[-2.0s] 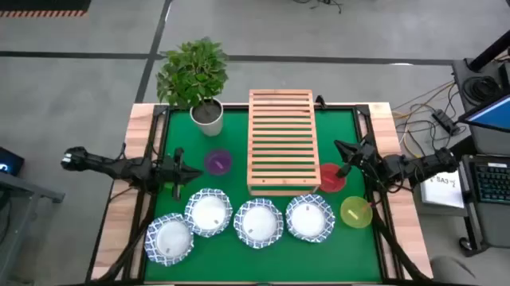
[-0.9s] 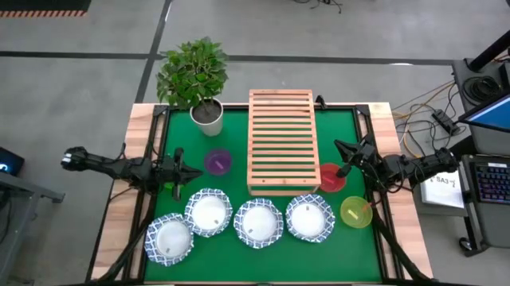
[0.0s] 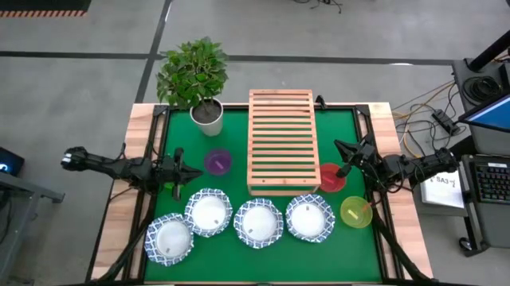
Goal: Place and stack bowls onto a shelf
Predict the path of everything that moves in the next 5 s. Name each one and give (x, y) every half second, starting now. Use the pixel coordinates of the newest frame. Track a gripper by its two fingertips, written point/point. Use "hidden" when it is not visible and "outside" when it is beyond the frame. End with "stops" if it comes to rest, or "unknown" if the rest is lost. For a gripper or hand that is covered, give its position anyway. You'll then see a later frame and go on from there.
blue patterned paper bowl: (169, 239) (169, 239) (169, 239) (169, 239) (169, 239) (169, 239) (169, 239) (169, 239) (169, 239) (169, 239) (164, 249)
robot's left gripper: (203, 173)/(203, 173) (203, 173)/(203, 173) (196, 164)/(196, 164) (181, 150)/(181, 150) (209, 160)/(209, 160) (218, 197)/(218, 197) (217, 217)/(217, 217) (217, 226)/(220, 234) (219, 229)/(220, 235) (221, 230)/(222, 234) (220, 233)/(220, 233)
robot's right gripper: (335, 141)/(335, 141) (335, 141)/(335, 141) (334, 142)/(335, 142) (335, 141)/(335, 141) (341, 139)/(341, 139) (329, 154)/(329, 154) (338, 143)/(338, 143) stops

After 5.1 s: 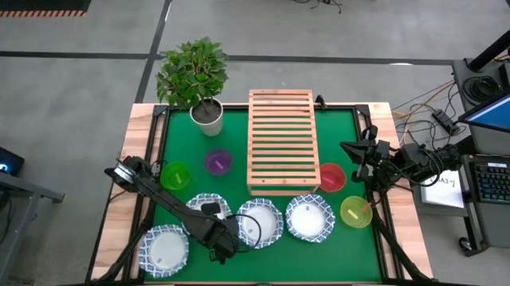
blue patterned paper bowl: (206, 217) (232, 199) (245, 155) (258, 110) (267, 108) (276, 105) stops
robot's left gripper: (220, 232)/(220, 232) (234, 213)/(234, 213) (257, 150)/(257, 150) (259, 109)/(259, 109) (278, 103)/(278, 103) (280, 110)/(280, 111) (276, 114)/(276, 125) (250, 147)/(250, 158) (228, 169)/(230, 179) (220, 171)/(222, 180) (221, 170)/(222, 177)

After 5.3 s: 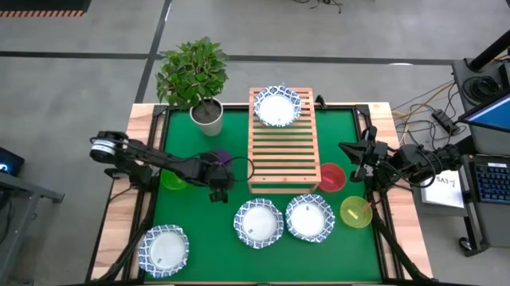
purple plastic bowl: (218, 162) (221, 161) (260, 152) (273, 142) (279, 143) stops
robot's left gripper: (221, 174)/(222, 177) (224, 177)/(224, 177) (260, 168)/(260, 168) (278, 154)/(278, 154) (278, 160)/(278, 160) (280, 157)/(280, 163) (261, 164)/(261, 169) (254, 179)/(254, 184) (236, 174)/(236, 179) (228, 171)/(228, 176) (229, 172)/(228, 177)
robot's right gripper: (336, 146)/(336, 145) (336, 146)/(336, 145) (336, 146)/(336, 145) (336, 146)/(336, 145) (335, 146)/(336, 145) (335, 146)/(336, 145) (335, 159)/(335, 159) (317, 172)/(317, 172) (310, 183)/(310, 183) (335, 197)/(335, 197) (349, 216)/(349, 216)

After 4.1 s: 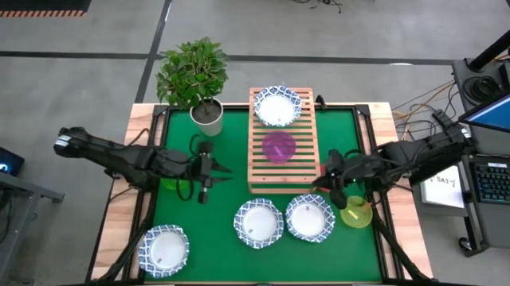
yellow plastic bowl: (356, 212) (356, 212) (356, 212) (356, 212) (356, 212) (357, 211) (364, 209) (350, 178) (326, 151) (304, 141) (290, 136)
robot's right gripper: (313, 185)/(313, 185) (339, 202)/(339, 202) (348, 219)/(348, 219) (345, 223)/(345, 223) (342, 226)/(347, 220) (344, 228)/(346, 223) (353, 228)/(353, 228) (347, 197)/(347, 197) (317, 162)/(317, 162) (289, 157)/(289, 157) (285, 152)/(285, 152)

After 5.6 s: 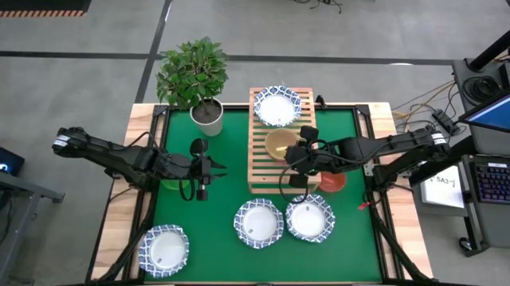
green plastic bowl: (175, 176) (175, 176) hidden hidden (175, 175) (181, 174) (212, 173) (248, 162) (278, 142) (281, 135) (281, 140)
robot's left gripper: (227, 168)/(228, 172) (225, 176)/(226, 179) (212, 192)/(213, 194) (187, 187)/(188, 188) (184, 183)/(188, 186) (187, 185)/(187, 186) (206, 191)/(206, 191) (248, 177)/(248, 177) (275, 157)/(275, 157) (277, 147)/(277, 148) (275, 147)/(274, 151)
robot's right gripper: (284, 156)/(285, 150) (289, 170)/(289, 165) (296, 181)/(296, 176) (302, 177)/(302, 173) stops

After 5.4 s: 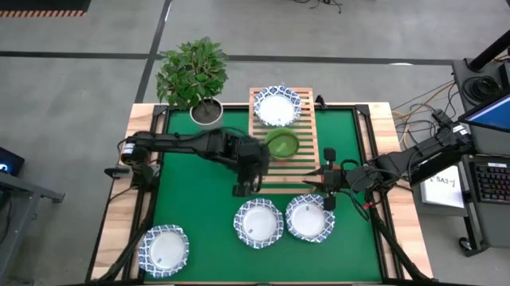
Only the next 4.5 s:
blue patterned paper bowl: (310, 218) (310, 218) (310, 218) (310, 218) (310, 218) (310, 218) (313, 221) (301, 187) (286, 143) (270, 98)
robot's left gripper: (257, 173)/(256, 176) (247, 196)/(246, 199) (231, 195)/(230, 198) (222, 184)/(221, 187) stops
robot's right gripper: (302, 181)/(302, 177) (302, 182)/(302, 179) (309, 206)/(308, 202) (328, 204)/(330, 203) (328, 210)/(335, 205) (321, 209)/(327, 205) (324, 211)/(324, 211) (314, 224)/(314, 224) (299, 134)/(299, 134) (292, 92)/(292, 92)

